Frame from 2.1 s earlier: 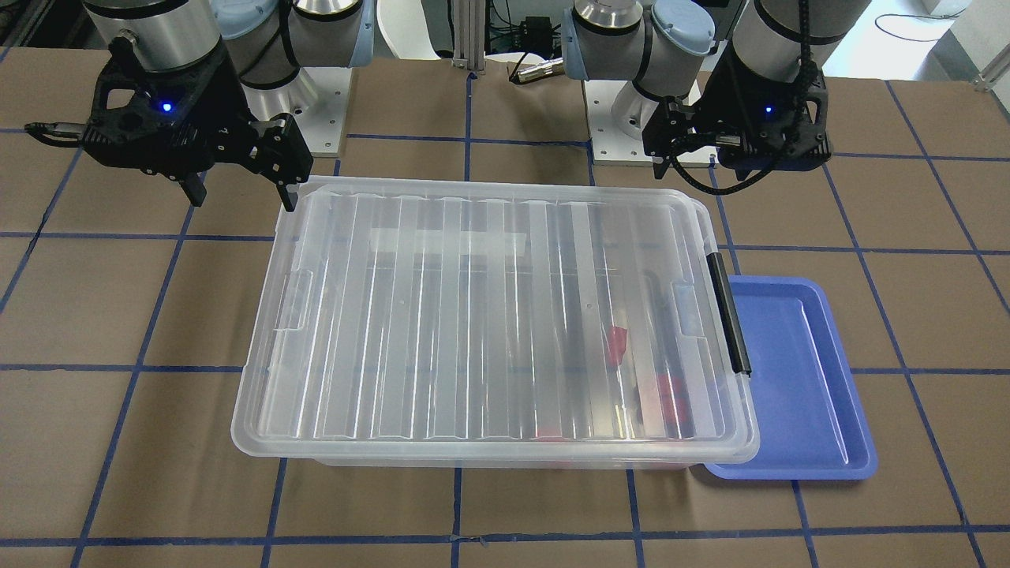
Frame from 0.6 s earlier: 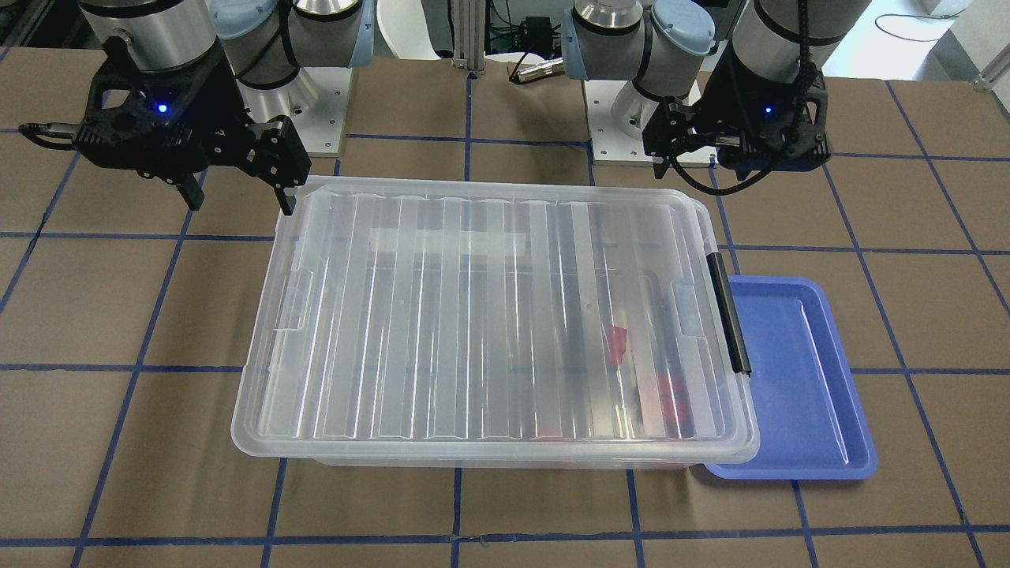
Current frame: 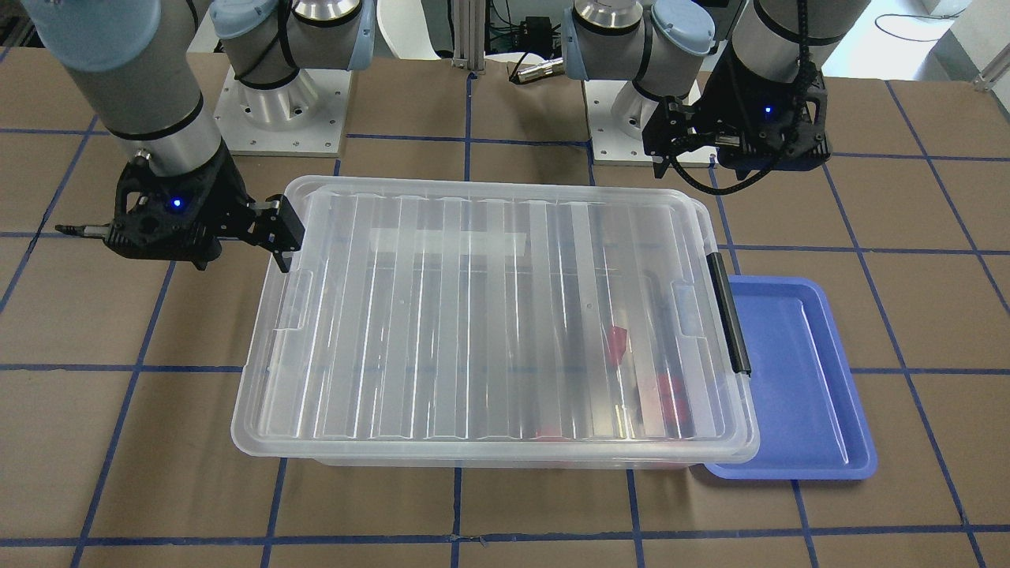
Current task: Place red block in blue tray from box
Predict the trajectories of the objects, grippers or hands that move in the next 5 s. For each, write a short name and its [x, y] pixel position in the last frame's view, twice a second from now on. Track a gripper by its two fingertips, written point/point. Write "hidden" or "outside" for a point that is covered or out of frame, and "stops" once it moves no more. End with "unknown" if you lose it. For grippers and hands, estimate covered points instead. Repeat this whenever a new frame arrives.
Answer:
clear plastic box lid: [496, 320] [491, 320] [487, 320] [468, 320] [434, 319] [401, 318] [370, 315] [342, 313] [320, 311] [299, 309] [294, 309]
robot's left gripper: [734, 175]/[660, 174] [734, 175]/[660, 174] [733, 175]/[659, 174] [733, 174]/[659, 172] [734, 174]/[660, 173] [735, 174]/[661, 173] [736, 174]/[661, 173] [735, 175]/[661, 174] [734, 177]/[660, 174] [732, 189]/[659, 187] [712, 235]/[644, 233]
robot's right gripper: [284, 265]/[209, 263] [280, 300]/[212, 297] [279, 301]/[210, 300] [251, 303]/[180, 304] [221, 302]/[148, 305] [190, 300]/[116, 302] [160, 297]/[84, 301] [132, 293]/[54, 299] [105, 288]/[25, 292] [89, 283]/[7, 288] [77, 279]/outside

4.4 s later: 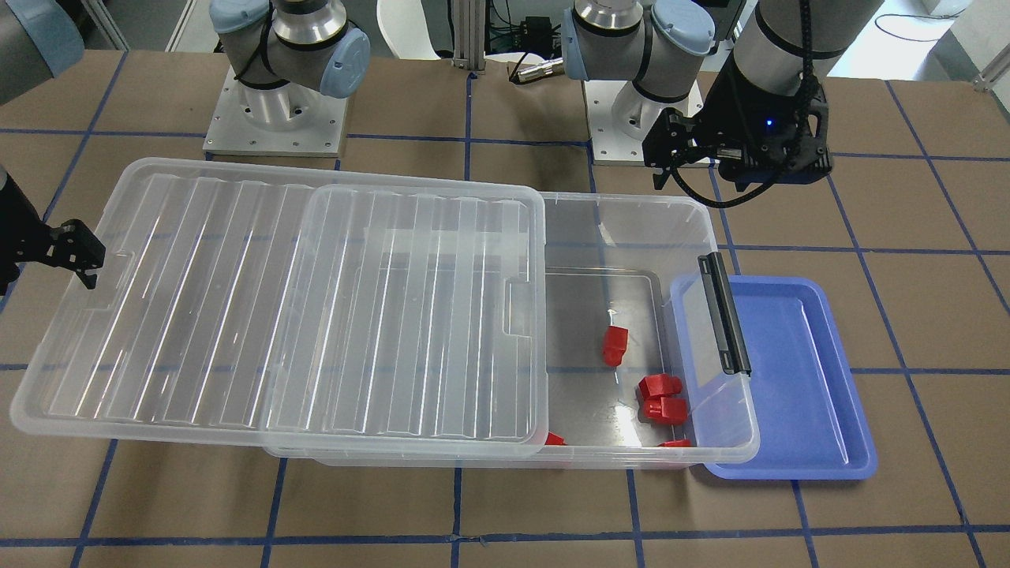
red block: [615, 344] [615, 344] [615, 344] [615, 344] [615, 344] [615, 344] [615, 344] [617, 345] [620, 346] [631, 344] [689, 324]
robot's left gripper: [733, 187]/[659, 185] [714, 230]/[646, 228] [692, 259]/[629, 251] [673, 275]/[614, 265] [662, 288]/[605, 277] [657, 308]/[601, 295] [648, 331]/[594, 319] [640, 344]/[594, 333] [625, 346]/[605, 342] [632, 349]/[611, 344] [660, 318]/[636, 312]
robot's right gripper: [90, 284]/[9, 288] [78, 280]/outside [75, 277]/outside [75, 257]/outside [44, 189]/outside [60, 155]/outside [177, 188]/[91, 183] [228, 225]/[141, 217] [250, 222]/[164, 217] stops

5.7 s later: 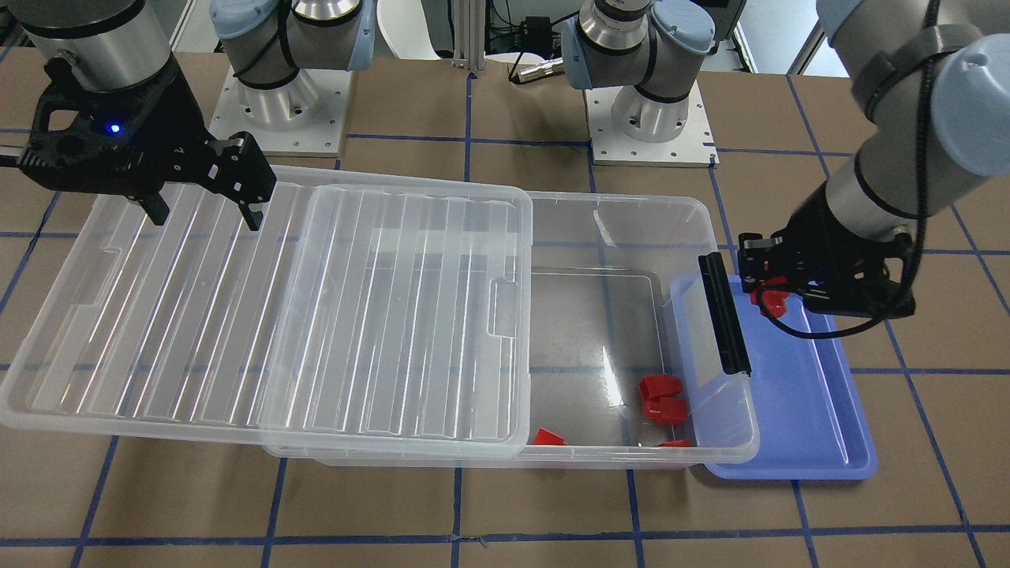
clear plastic box lid: [286, 308] [286, 308] [286, 308] [286, 308] [286, 308] [286, 308] [286, 308] [286, 308] [286, 308] [298, 309] [311, 310]
red block: [772, 297] [782, 312] [793, 327] [790, 343] [786, 359] [781, 368] [775, 371] stops
robot's left gripper: [768, 288]/[742, 286] [811, 300]/[786, 298] [812, 319]/[790, 317] [788, 337]/[768, 335] [785, 350]/[766, 349] [779, 361]/[760, 361] [776, 362]/[756, 362] [797, 360]/[750, 359] [825, 336]/[770, 333] [818, 291]/[752, 288] [784, 238]/[717, 236]
robot's right gripper: [254, 224]/[168, 218] [253, 223]/[167, 218] [252, 223]/[166, 218] [246, 223]/[160, 217] [226, 224]/[139, 219] [96, 212]/[2, 210] outside [36, 251]/outside [63, 256]/outside [79, 258]/[11, 261] [87, 260]/[20, 262]

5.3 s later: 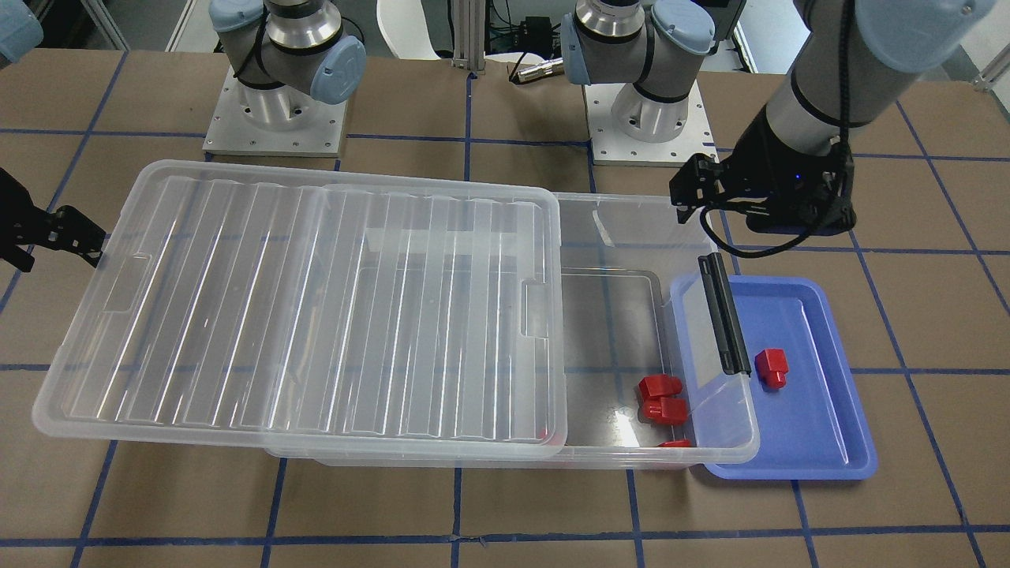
clear plastic box lid: [319, 311] [347, 314] [379, 317] [418, 319] [451, 321] [482, 322] [491, 322] stops
robot's left gripper: [753, 221]/[682, 218] [726, 200]/[654, 199] [720, 189]/[649, 188] [721, 182]/[649, 181] [721, 180]/[649, 178] stops
robot's right gripper: [100, 263]/[33, 265] [123, 268]/[56, 269] [154, 275]/[87, 274] [191, 283]/[124, 280] [225, 286]/[158, 281] [252, 287]/[185, 283] [240, 287]/[169, 282] [216, 221]/[137, 216] [221, 181]/[141, 174] [284, 190]/[205, 183] [289, 205]/[209, 198]

